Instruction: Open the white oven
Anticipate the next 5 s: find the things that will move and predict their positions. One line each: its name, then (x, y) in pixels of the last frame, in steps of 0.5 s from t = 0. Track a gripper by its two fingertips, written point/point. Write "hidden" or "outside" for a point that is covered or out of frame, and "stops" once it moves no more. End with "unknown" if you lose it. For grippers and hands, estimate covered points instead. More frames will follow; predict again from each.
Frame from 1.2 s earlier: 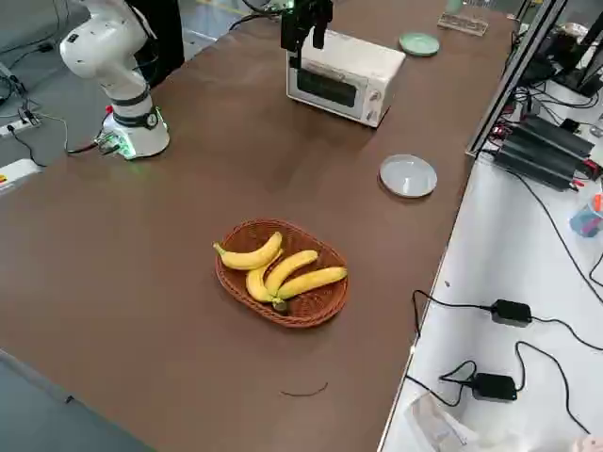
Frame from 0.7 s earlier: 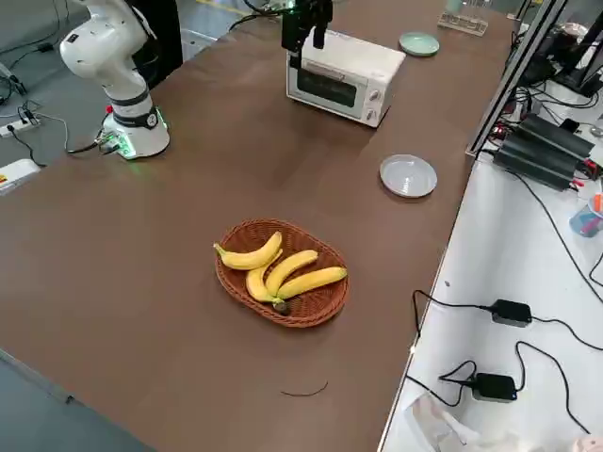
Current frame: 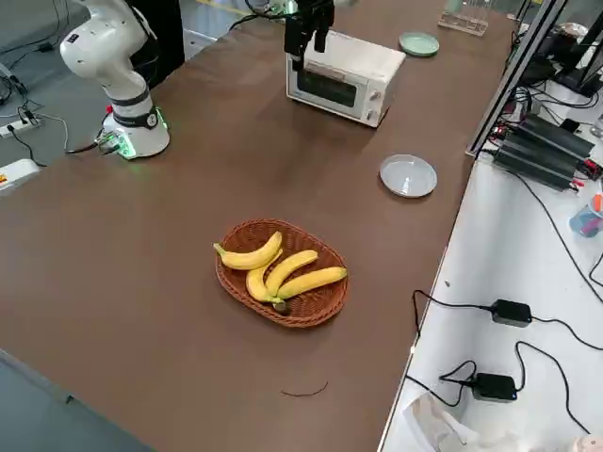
black robot gripper: (298, 71)/(319, 52) (309, 82)/(325, 66) (320, 94)/(331, 80) (325, 87)/(334, 76) (328, 80)/(335, 72) (329, 79)/(334, 72) (328, 78)/(333, 72) (326, 78)/(331, 72) (325, 77)/(329, 72) (324, 80)/(327, 75) (322, 84)/(326, 78)

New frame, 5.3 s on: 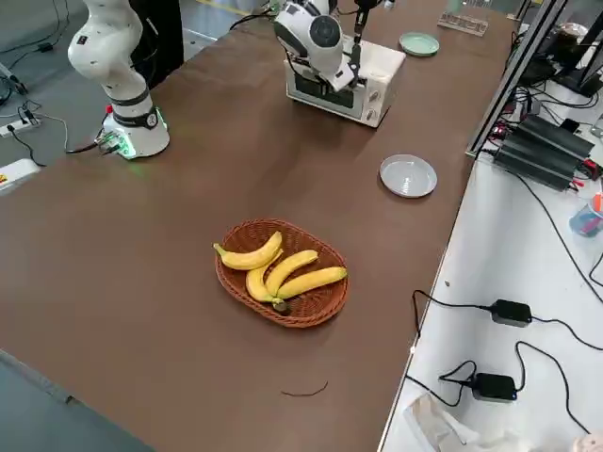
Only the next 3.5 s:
white oven door: (324, 89) (314, 106) (313, 111) (313, 117) stops
black robot gripper: (321, 86)/(325, 80) (308, 117)/(312, 111) (311, 130)/(316, 123) (313, 143)/(319, 135) (312, 145)/(321, 136) (295, 104)/(316, 90) (277, 63)/(310, 43) (278, 81)/(310, 61)

